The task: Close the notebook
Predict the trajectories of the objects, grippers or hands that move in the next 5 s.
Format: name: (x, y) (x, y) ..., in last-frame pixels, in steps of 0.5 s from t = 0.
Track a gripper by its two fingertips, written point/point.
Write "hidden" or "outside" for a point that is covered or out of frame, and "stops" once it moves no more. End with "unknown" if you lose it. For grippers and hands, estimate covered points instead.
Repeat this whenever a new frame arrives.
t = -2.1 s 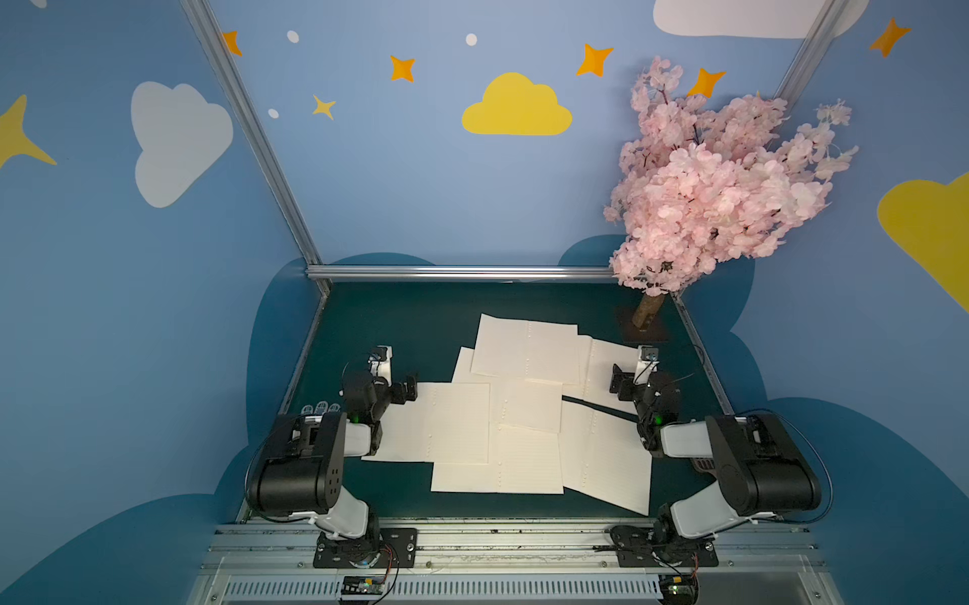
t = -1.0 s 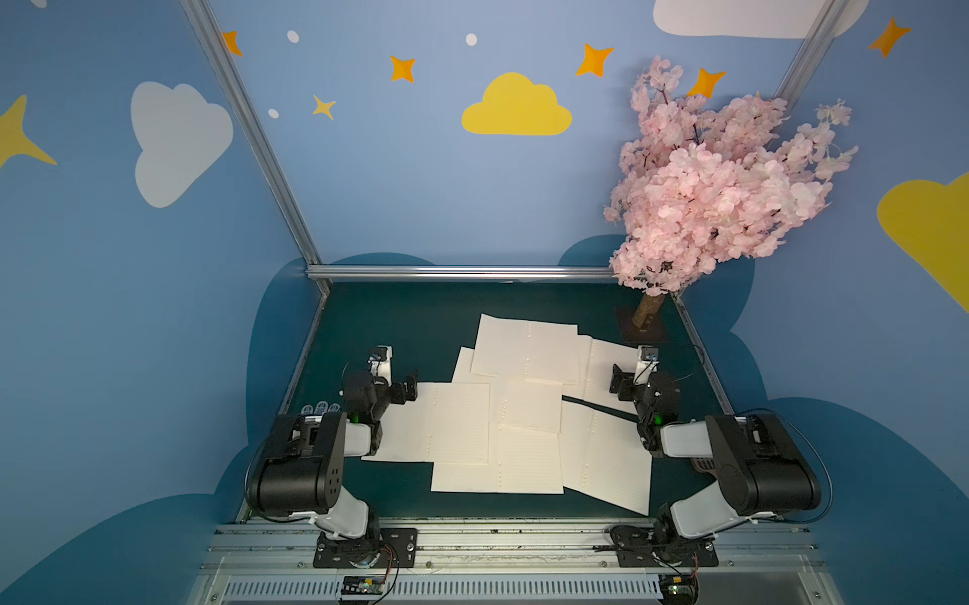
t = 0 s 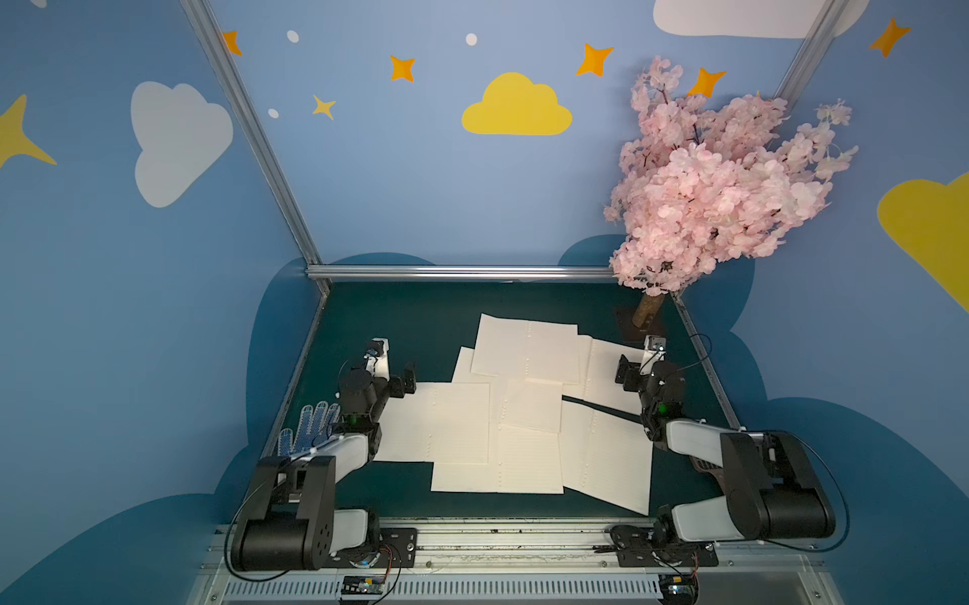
robot's left gripper: (378, 356)/(414, 359) (365, 325)/(405, 319) (399, 324)/(435, 315) (449, 335)/(481, 329) (465, 351)/(494, 343) (471, 361)/(492, 354) (473, 368)/(491, 362) (474, 373)/(491, 366) (466, 370)/(483, 362) (470, 366)/(487, 358) (473, 366)/(488, 358)
robot's right gripper: (625, 356)/(660, 360) (632, 343)/(668, 351) (638, 334)/(675, 346) (606, 350)/(640, 361) (580, 355)/(610, 365) (579, 361)/(595, 366) (576, 369)/(584, 372) (574, 372)/(580, 374) stops

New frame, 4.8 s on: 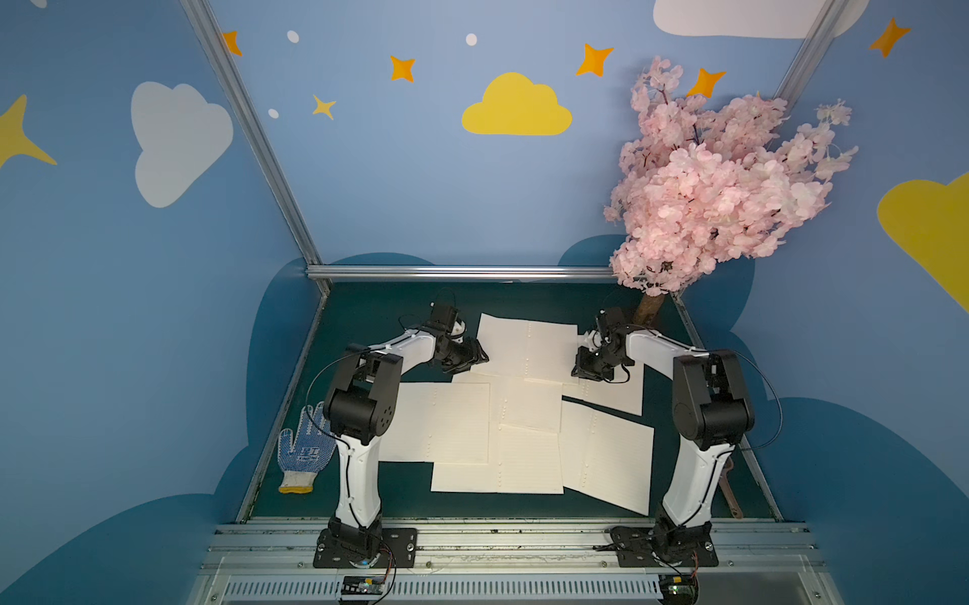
small green-covered notebook: (525, 348) (528, 347) (527, 346) (527, 346) (526, 346) (525, 344) (525, 343) (521, 343) (511, 343) (499, 342) (495, 343)
robot's left gripper: (472, 366)/(488, 358) (475, 365)/(488, 359) (477, 367)/(489, 361) (475, 363)/(487, 356) (477, 363)/(488, 356) (479, 358)/(487, 354) (479, 355)/(483, 353) (480, 352)/(480, 352) (472, 350)/(472, 350) stops

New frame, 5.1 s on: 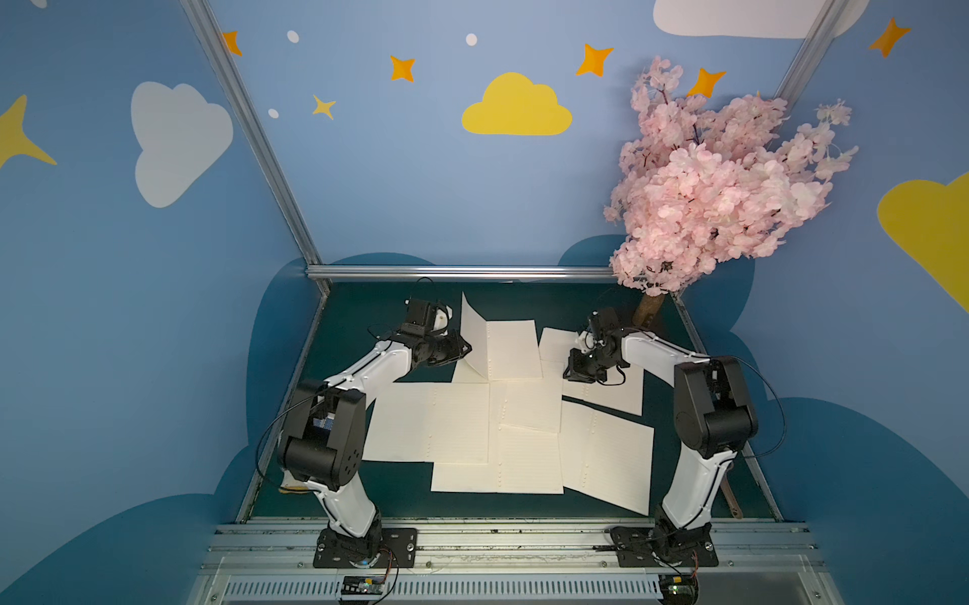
small green-covered notebook: (495, 343) (500, 342) (505, 342) (507, 342) (508, 343) (511, 346) stops
robot's left gripper: (466, 350)/(471, 348) (481, 347)/(491, 344) (497, 346)/(508, 343) (502, 347)/(514, 343) (500, 348)/(515, 344) (502, 346)/(517, 343) (492, 356)/(508, 351) (489, 367)/(506, 361) stops
robot's right gripper: (564, 376)/(569, 378) (564, 376)/(569, 378) (563, 371)/(569, 373) (563, 365)/(571, 367) (561, 361)/(571, 364) (561, 361)/(571, 364) (556, 358)/(564, 361) (547, 361)/(555, 364) (539, 367)/(546, 370) stops

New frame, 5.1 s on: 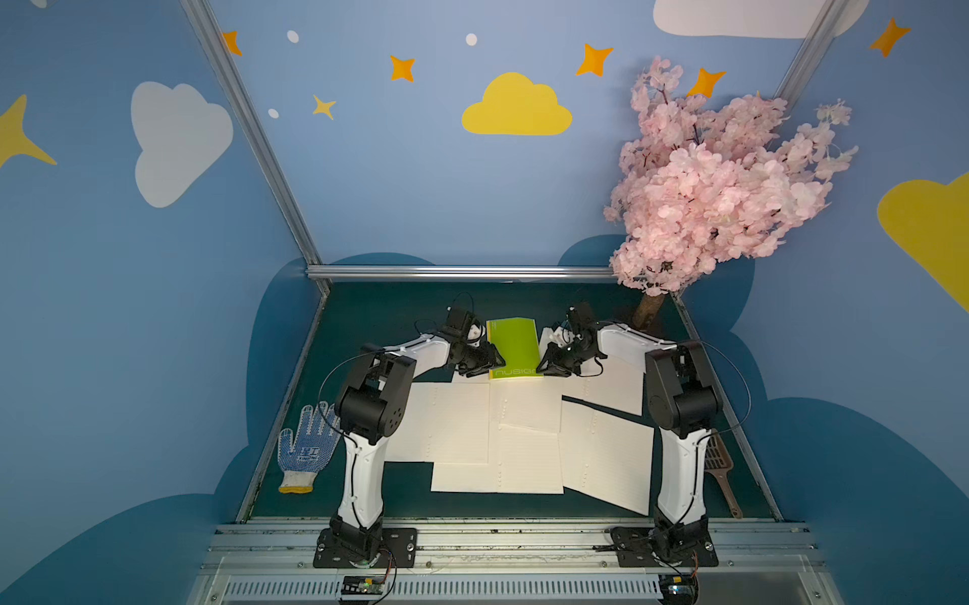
small green-covered notebook: (515, 348) (516, 346) (517, 344) (515, 344) (510, 342) (503, 334) (477, 328) (448, 316) (420, 312) (404, 316) (400, 322)
robot's left gripper: (490, 369)/(505, 363) (493, 366)/(506, 360) (496, 363)/(508, 357) (496, 366)/(505, 362) (496, 362)/(498, 361) (490, 352)/(491, 352) (466, 342)/(467, 342) (437, 329)/(438, 328) (407, 324)/(408, 323) (389, 326)/(390, 325) (376, 330)/(381, 327)

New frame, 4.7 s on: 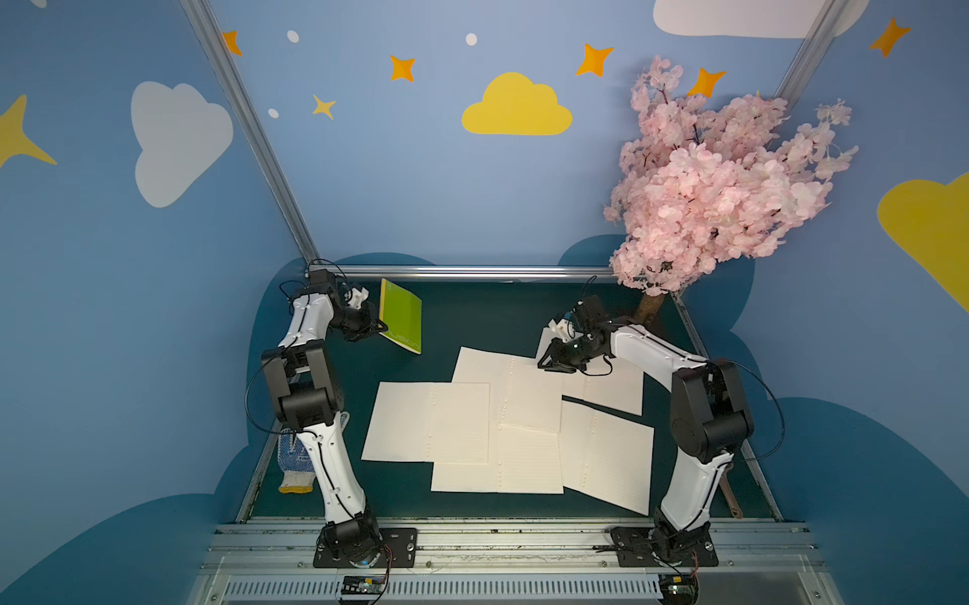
robot's left gripper: (385, 328)/(386, 327) (372, 330)/(379, 327) (368, 333)/(378, 329) (400, 339)/(412, 333) (429, 358)/(442, 352) (444, 360)/(458, 355) (448, 366)/(464, 361) (449, 371)/(465, 366) (450, 368)/(466, 363) (453, 367)/(468, 362) (458, 366)/(472, 362)
robot's right gripper: (539, 366)/(545, 368) (539, 368)/(545, 370) (539, 368)/(545, 370) (540, 371)/(546, 373) (545, 377)/(552, 379) (553, 382)/(563, 385) (555, 388)/(568, 392) (556, 391)/(568, 394) stops

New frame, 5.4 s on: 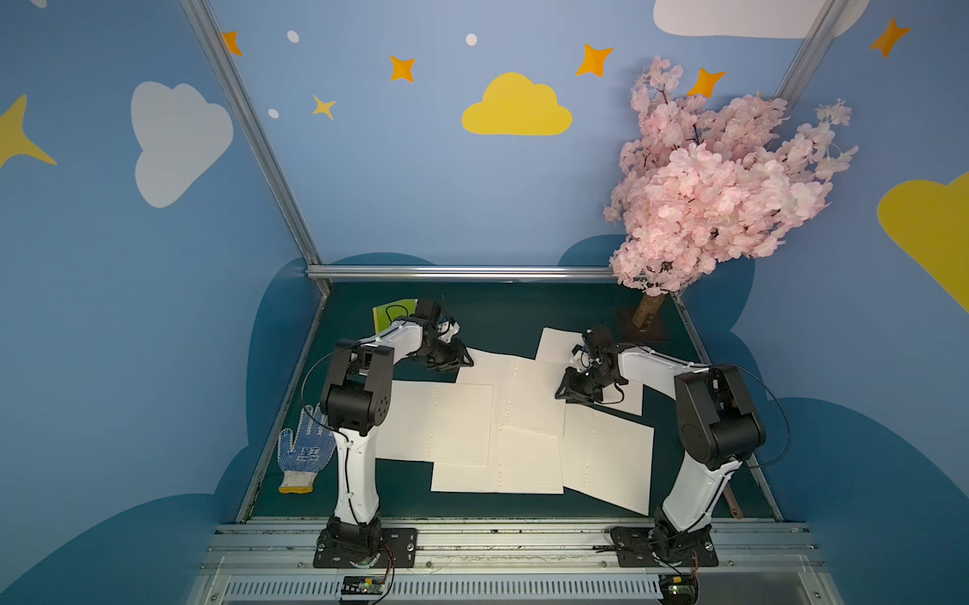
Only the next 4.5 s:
large notebook with cream pages: (510, 392) (510, 390) (510, 388) (510, 385) (512, 381) (516, 380) (520, 381) (527, 381) (538, 382) (545, 386)
robot's left gripper: (461, 367)/(473, 363) (462, 367)/(471, 364) (461, 368)/(470, 365) (459, 368)/(469, 365) (459, 368)/(470, 364) (462, 367)/(473, 363) (470, 364)/(480, 360) (479, 360)/(488, 356) (488, 359)/(497, 354) (497, 359)/(505, 355)
robot's right gripper: (556, 397)/(565, 400) (557, 397)/(565, 400) (560, 394)/(560, 394) (560, 386)/(560, 386) (563, 374)/(563, 374) (570, 371)/(570, 371) (570, 372)/(570, 372) (572, 371)/(572, 371) (581, 372)/(581, 372) (588, 381)/(589, 381)

